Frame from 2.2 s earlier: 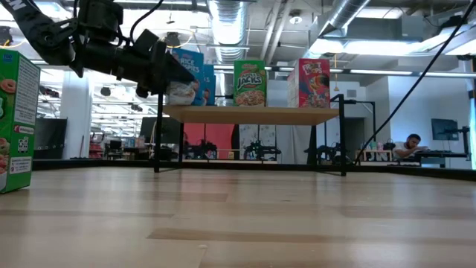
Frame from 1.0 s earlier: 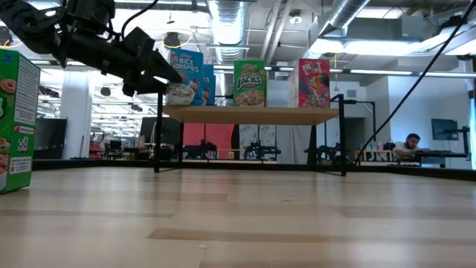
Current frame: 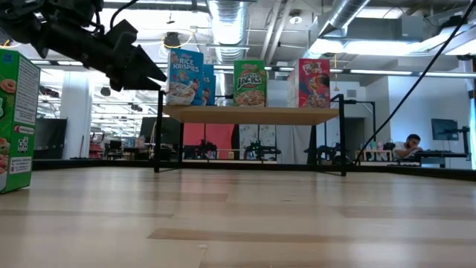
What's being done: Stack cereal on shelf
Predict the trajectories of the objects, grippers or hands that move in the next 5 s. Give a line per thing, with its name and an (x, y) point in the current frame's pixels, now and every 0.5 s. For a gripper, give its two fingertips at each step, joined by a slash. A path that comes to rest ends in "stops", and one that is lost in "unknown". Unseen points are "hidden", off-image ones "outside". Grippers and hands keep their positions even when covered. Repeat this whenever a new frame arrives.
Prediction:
robot's left gripper: (161, 88)/(166, 79) (163, 82)/(163, 75) (167, 78)/(172, 72) (171, 87)/(179, 83) (174, 85)/(181, 79) (174, 81)/(181, 75) (180, 74)/(185, 63) (191, 84)/(200, 78) (185, 88)/(196, 84) (182, 89)/(194, 86) (181, 85)/(191, 81)

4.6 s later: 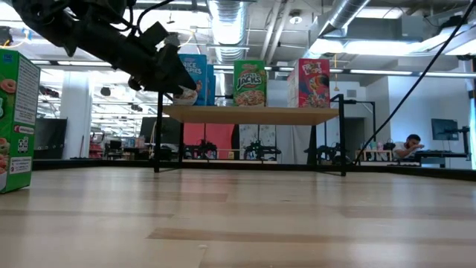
robot's left gripper: (183, 89)/(195, 86) (177, 83)/(187, 80) (167, 73)/(178, 70) (171, 78)/(182, 73) (176, 74)/(185, 68) (179, 80)/(190, 74) (176, 71)/(186, 64) (180, 74)/(189, 67) (186, 80)/(197, 75) (183, 82)/(195, 79) (182, 90)/(191, 90)

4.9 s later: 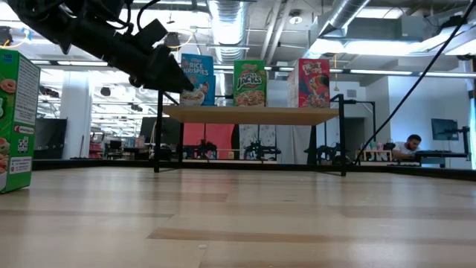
robot's left gripper: (183, 88)/(193, 87) (182, 86)/(192, 86) (183, 86)/(193, 85) (183, 88)/(193, 86) (188, 82)/(196, 76) (189, 73)/(194, 59) (195, 48)/(189, 21) (170, 29)/(160, 2) (94, 14)/outside (30, 26)/outside (3, 71)/outside

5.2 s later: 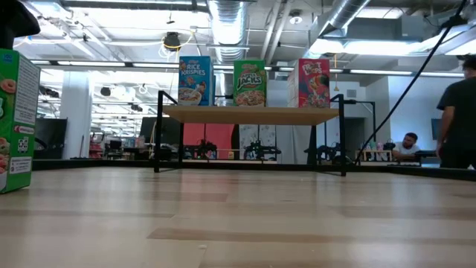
green Apple Jacks box: (9, 121) (9, 121) (9, 121) (9, 121) (10, 121) (11, 120) (17, 115) (39, 110) (92, 79) (158, 27) (204, 9)
robot's left gripper: (3, 71)/outside (13, 66)/outside (19, 66)/outside (1, 73)/outside outside outside outside (37, 65)/(14, 53) (97, 45)/(79, 31) outside outside

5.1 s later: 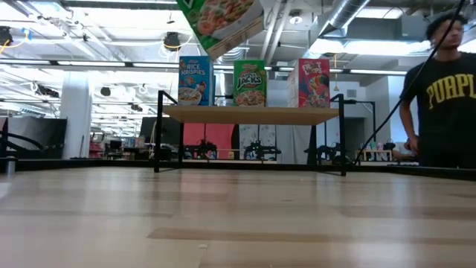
green Apple Jacks box: (216, 4) (226, 5) (220, 10) (233, 4) (242, 2) (250, 2) (254, 2) (258, 2) (263, 2) hidden hidden

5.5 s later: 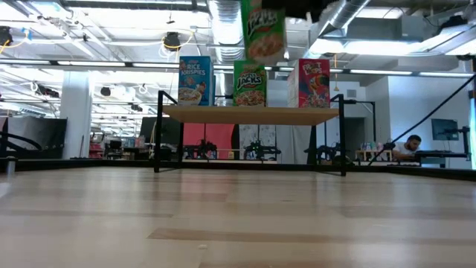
green Apple Jacks box: (264, 27) (256, 45) (268, 50) (277, 54) (271, 54) (257, 66) (256, 73) (256, 74) (258, 75) stops
robot's right gripper: (266, 2)/(270, 11) (252, 31)/(261, 38) (270, 32)/(279, 41) (276, 33)/(285, 42) (271, 32)/(280, 41) (253, 54)/(263, 59) (254, 56)/(265, 61) (255, 58)/(266, 62) (254, 62)/(267, 67) (254, 62)/(268, 67) (258, 67)/(273, 72)

